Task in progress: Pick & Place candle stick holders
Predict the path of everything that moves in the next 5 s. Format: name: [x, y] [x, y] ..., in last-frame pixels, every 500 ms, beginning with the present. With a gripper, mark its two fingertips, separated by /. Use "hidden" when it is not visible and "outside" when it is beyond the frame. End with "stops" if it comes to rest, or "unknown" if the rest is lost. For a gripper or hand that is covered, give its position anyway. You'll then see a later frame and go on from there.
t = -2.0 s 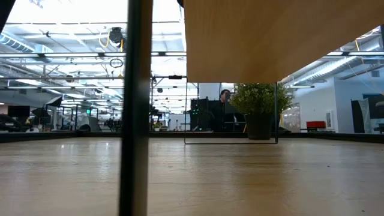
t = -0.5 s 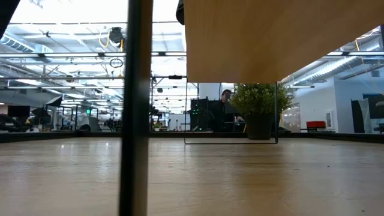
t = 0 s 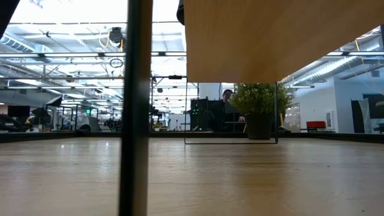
robot's left gripper: [253, 23]/[255, 22] [254, 23]/[257, 22] [252, 27]/[257, 25] [250, 27]/[256, 25] [249, 25]/[257, 22] [234, 30]/[248, 23] [232, 9]/outside outside outside outside outside

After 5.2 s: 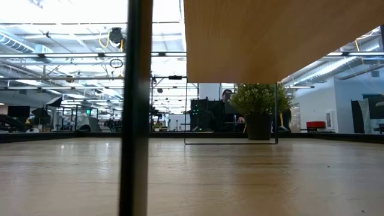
wooden shelf with black metal legs: [246, 60] [246, 60] [246, 60] [246, 60] [245, 60] [241, 60] [237, 60] stops

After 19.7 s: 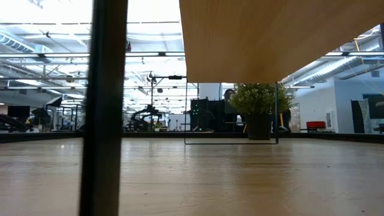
robot's right gripper: outside outside/[283, 1] outside/[281, 16] outside/[286, 14] outside/[284, 16] outside/[280, 15] outside/[273, 13] outside/[254, 3] outside outside outside

